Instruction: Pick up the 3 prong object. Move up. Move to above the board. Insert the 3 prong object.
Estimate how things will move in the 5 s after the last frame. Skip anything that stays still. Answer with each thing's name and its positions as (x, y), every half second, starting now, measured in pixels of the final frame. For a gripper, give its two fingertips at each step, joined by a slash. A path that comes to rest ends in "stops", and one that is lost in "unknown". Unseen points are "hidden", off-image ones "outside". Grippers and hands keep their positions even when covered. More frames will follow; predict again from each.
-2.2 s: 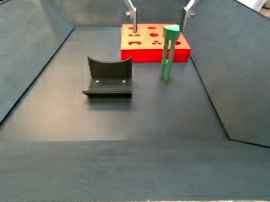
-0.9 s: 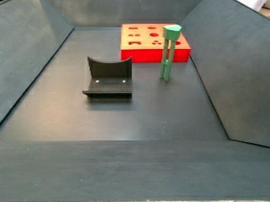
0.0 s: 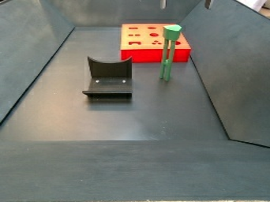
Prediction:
green three-prong object: (170, 50) (170, 50) (170, 50) (170, 50) (169, 49) (167, 48) (167, 45) (168, 34) (168, 14) hidden hidden
gripper: (166, 8)/(204, 8) (165, 17)/(200, 17) (160, 29)/(191, 27) (157, 44)/(186, 41) (165, 51)/(177, 49) (162, 48)/(175, 47) (161, 49)/(174, 48) (164, 31)/(177, 30) (162, 11)/(176, 11) outside outside

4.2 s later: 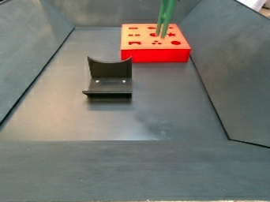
green three-prong object: (167, 5) hidden hidden hidden hidden hidden (139, 2) (145, 6) (150, 11) (154, 13) (155, 15)
gripper: outside/(177, 0) outside outside outside outside outside outside outside (143, 2)/(154, 3) (147, 5)/(158, 6) (149, 6)/(159, 8)

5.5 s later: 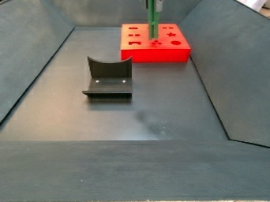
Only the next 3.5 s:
green three-prong object: (154, 16) (157, 19) (158, 19) (157, 22) (157, 25) (156, 28) (156, 29) (156, 30)
gripper: (149, 8)/(157, 10) (152, 11)/(159, 13) (154, 11)/(161, 14) (153, 13)/(161, 16) (153, 18)/(161, 20) (153, 27)/(160, 29) (154, 29)/(161, 32) (154, 30)/(161, 33)

